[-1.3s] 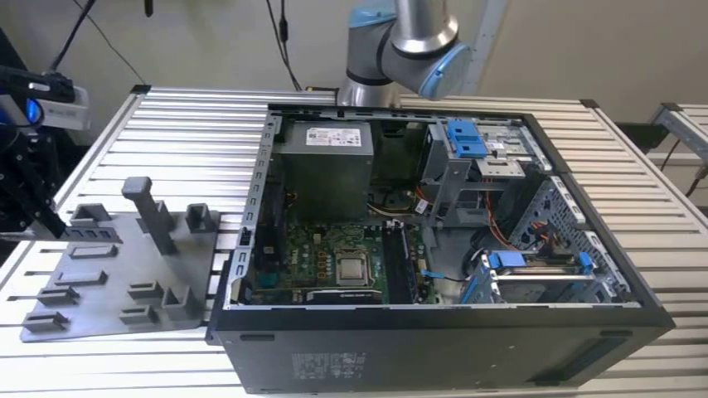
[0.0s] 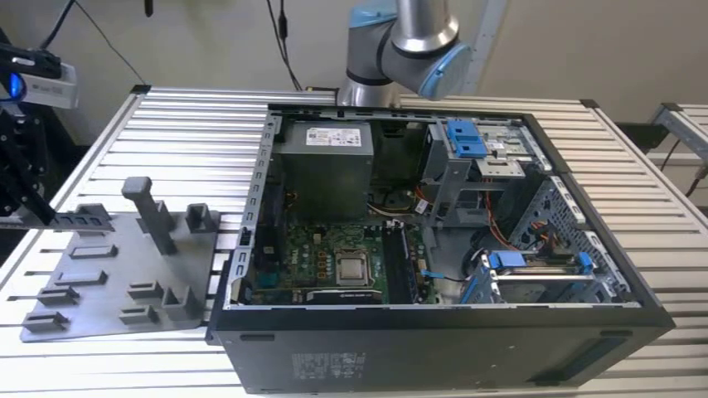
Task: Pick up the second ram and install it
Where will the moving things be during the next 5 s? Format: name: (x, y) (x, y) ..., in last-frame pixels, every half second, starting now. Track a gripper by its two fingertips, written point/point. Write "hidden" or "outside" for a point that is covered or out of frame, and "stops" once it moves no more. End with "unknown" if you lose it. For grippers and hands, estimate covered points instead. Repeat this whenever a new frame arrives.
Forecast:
black RAM stick: (49, 221) (43, 216) (38, 211) (32, 206) (28, 202) (23, 198) (18, 192) (13, 187) (12, 185) stops
gripper: (46, 221)/(44, 224) (42, 216)/(40, 219) (38, 211)/(35, 215) (33, 206)/(31, 209) (29, 202)/(27, 205) (26, 197)/(23, 200) (21, 192)/(19, 195) (17, 187)/(14, 190) (13, 182)/(10, 186) stops

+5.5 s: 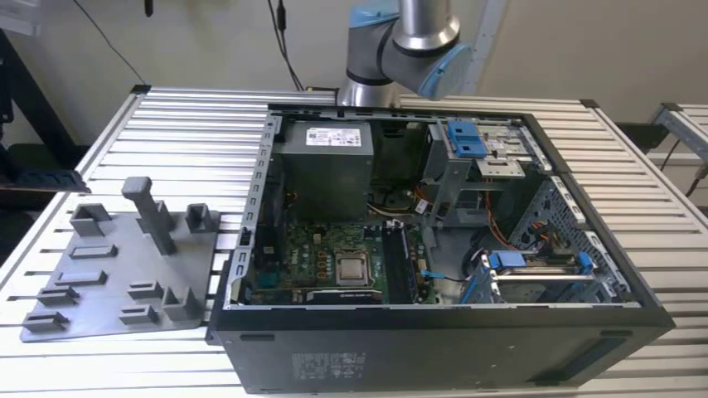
black RAM stick: (9, 179) (20, 179) (31, 179) (43, 179) (57, 179) (73, 179) (90, 179) (107, 179) (125, 179) (143, 179) (161, 179)
gripper: (13, 179)/(10, 182) (23, 179)/(20, 182) (35, 179)/(32, 182) (48, 179)/(45, 182) (61, 179)/(59, 182) (76, 179)/(74, 182) (91, 178)/(89, 182) (107, 178)/(105, 181) (124, 178)/(122, 181) (141, 178)/(139, 181) (159, 178)/(157, 181)

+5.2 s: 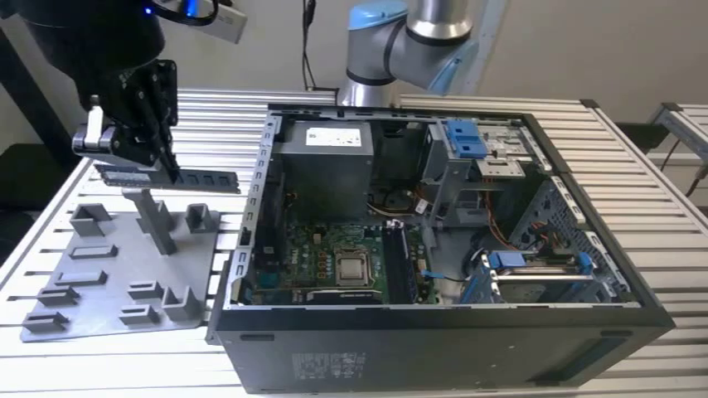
black RAM stick: (168, 179) (183, 179) (203, 179) (224, 179) (246, 179) (266, 179) (283, 179) (300, 179) (317, 179) (337, 179) (356, 179)
gripper: (165, 178)/(164, 181) (183, 178)/(182, 181) (202, 177)/(201, 180) (222, 177)/(221, 180) (242, 177)/(241, 180) (262, 177)/(261, 180) (281, 177)/(281, 179) (301, 176)/(301, 179) (321, 176)/(320, 179) (340, 176)/(340, 179) (360, 176)/(360, 179)

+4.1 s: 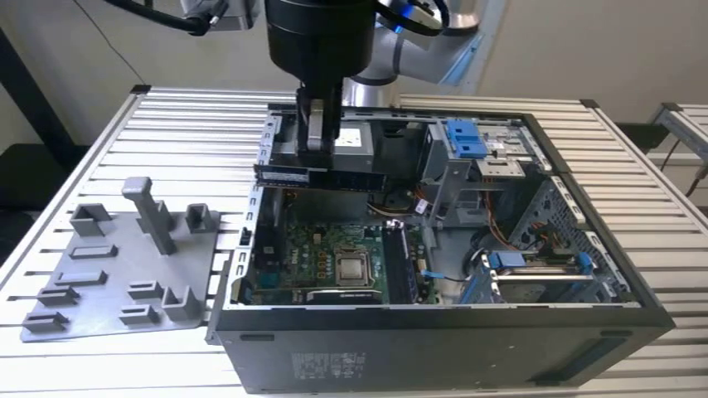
black RAM stick: (321, 179) (340, 179) (360, 179) (380, 179) (399, 179) (415, 179) (429, 179) stops
gripper: (324, 176)/(324, 179) (344, 176)/(344, 179) (363, 176)/(363, 179) (382, 175)/(382, 178) (399, 175)/(399, 178) (415, 175)/(416, 178) (428, 175)/(429, 178) stops

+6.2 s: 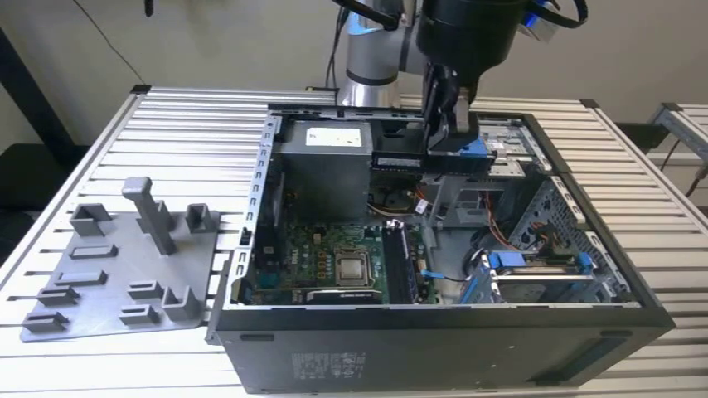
black RAM stick: (430, 164) (428, 154) (427, 147) stops
gripper: (429, 161)/(429, 164) (425, 151)/(426, 153) (423, 143)/(423, 145) stops

